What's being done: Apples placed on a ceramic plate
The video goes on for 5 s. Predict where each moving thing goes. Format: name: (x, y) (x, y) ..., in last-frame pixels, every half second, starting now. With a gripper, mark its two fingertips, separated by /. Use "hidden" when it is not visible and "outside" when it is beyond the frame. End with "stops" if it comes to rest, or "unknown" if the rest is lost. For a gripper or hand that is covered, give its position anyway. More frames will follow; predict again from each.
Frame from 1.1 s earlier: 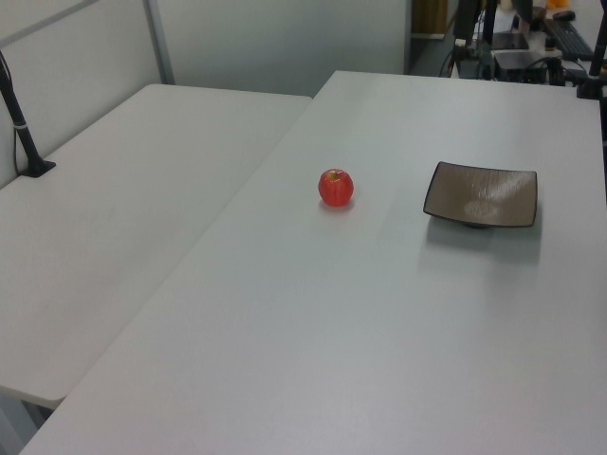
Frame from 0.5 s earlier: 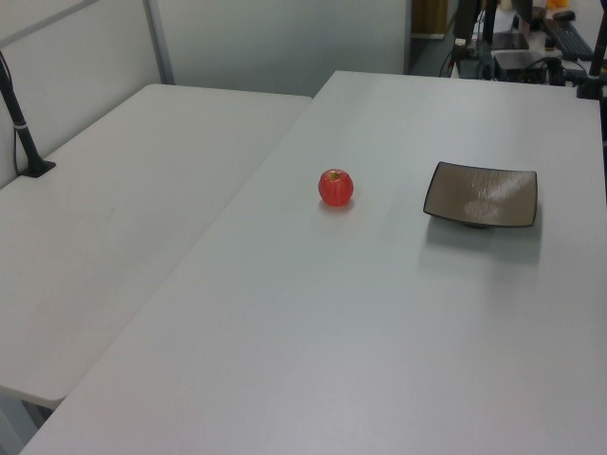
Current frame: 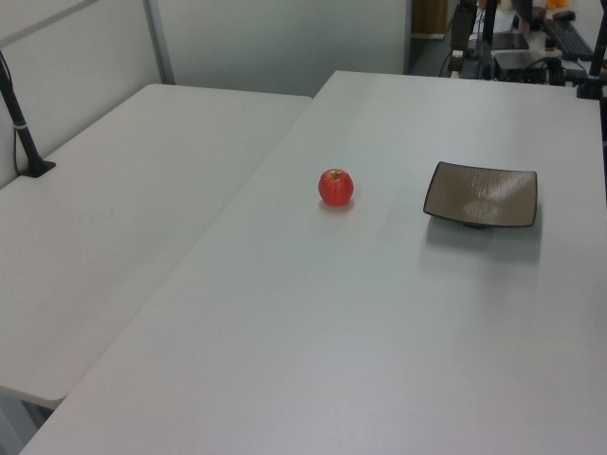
red apple: (336, 188) (336, 188) (336, 188) (336, 188) (336, 188) (335, 188) (335, 180) (342, 111) (412, 91) (475, 113) (484, 159)
gripper: (460, 56)/(456, 70) (401, 52)/(392, 66) (355, 98)/(343, 114) (338, 150)/(328, 170) (335, 171)/(327, 195) (336, 178)/(331, 198) (334, 174)/(329, 193) (342, 103)/(334, 120) (412, 67)/(407, 81) (477, 108)/(479, 124) (478, 155)/(480, 172)

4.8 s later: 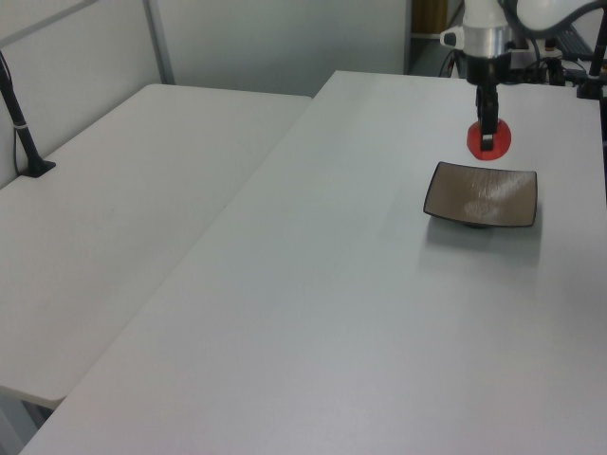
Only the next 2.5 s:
red apple: (488, 139) (480, 181) (475, 194) stops
gripper: (484, 136)/(487, 151) (475, 176)/(476, 193) (472, 187)/(473, 206) (472, 180)/(475, 204) (474, 84)/(477, 103) (496, 36)/(491, 48)

